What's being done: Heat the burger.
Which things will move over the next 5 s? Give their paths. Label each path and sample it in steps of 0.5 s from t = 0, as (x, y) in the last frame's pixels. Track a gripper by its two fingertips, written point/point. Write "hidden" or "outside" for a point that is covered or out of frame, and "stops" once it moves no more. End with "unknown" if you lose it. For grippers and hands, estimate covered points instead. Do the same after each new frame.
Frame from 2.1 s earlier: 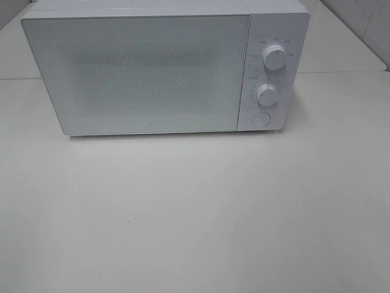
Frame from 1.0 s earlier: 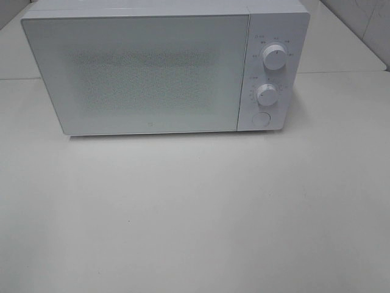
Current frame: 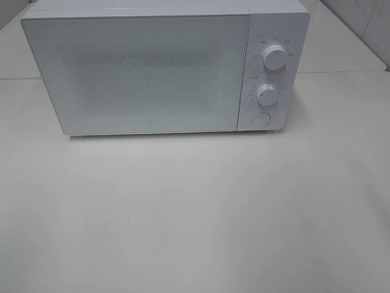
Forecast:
black robot gripper: outside (360, 67)/(366, 55) (326, 73)/(332, 60) (277, 89)/(296, 76) (257, 99)/(284, 96) (249, 98)/(283, 97) (251, 96)/(284, 96) (250, 99)/(283, 98) (250, 99)/(283, 98) (254, 98)/(280, 97) (256, 98)/(278, 97)

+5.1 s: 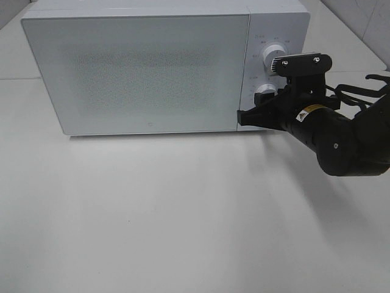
black robot gripper: (257, 98)/(278, 96) (258, 94)/(275, 100) (259, 90)/(272, 104) (261, 88)/(267, 107) (262, 87)/(262, 108) (254, 71)/(254, 109) (252, 100)/(257, 117) (249, 128)/(260, 126) (252, 138)/(266, 122) (288, 117)/(302, 122) (340, 104)/(350, 128)

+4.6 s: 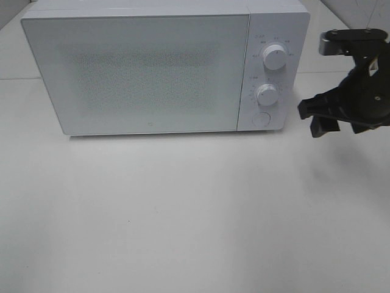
black robot gripper: (301, 112)/(316, 127) (349, 103)/(358, 129) outside outside outside outside outside outside (361, 62)/(370, 40) (326, 72)/(343, 50) (267, 114)/(280, 90)

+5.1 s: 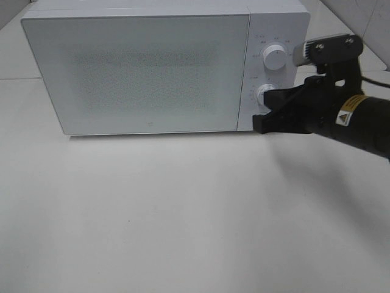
white microwave door: (144, 76) (144, 76) (144, 76) (144, 76) (144, 76) (144, 76) (144, 76) (133, 99) (105, 126) (87, 138) (86, 139)
black robot gripper: (255, 124)/(266, 99) (255, 130)/(262, 123) (259, 127)/(262, 129) (258, 123)/(261, 126) (257, 119)/(260, 122) (256, 119)/(259, 122) (255, 119)/(258, 122) (255, 119)/(258, 122) (256, 118)/(259, 121) (255, 119)/(258, 122) (237, 136)/(241, 134)

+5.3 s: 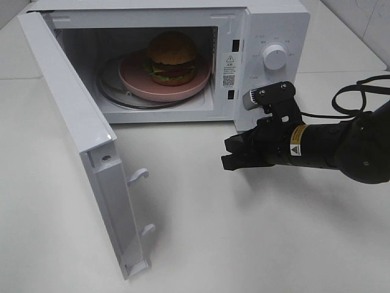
black robot gripper: (226, 146)/(230, 142) (262, 141)/(266, 137) (277, 144)/(281, 140) (240, 149)/(244, 143) (211, 115)/(215, 109) (187, 114)/(191, 99) (161, 115)/(165, 90) (141, 118)/(145, 84) (149, 125)/(151, 88) (158, 122)/(160, 85) (162, 119)/(164, 83)

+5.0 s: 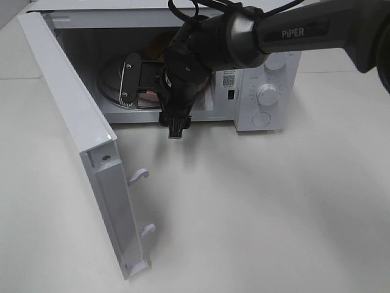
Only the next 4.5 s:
burger: (171, 59) (171, 59) (171, 59) (172, 60) (172, 62) (172, 60) (172, 62) (202, 87) (264, 128) (310, 159)
pink plate: (165, 76) (165, 76) (165, 76) (164, 77) (164, 79) (163, 77) (162, 83) (191, 109) (254, 149) (301, 178)
black robot gripper: (163, 119)/(165, 82) (164, 118)/(166, 83) (163, 121)/(165, 87) (164, 116)/(166, 94) (166, 109)/(166, 99) (167, 107)/(168, 99) (174, 115)/(175, 107) (213, 143)/(214, 135) (281, 186)/(282, 177) (331, 217)/(333, 208)

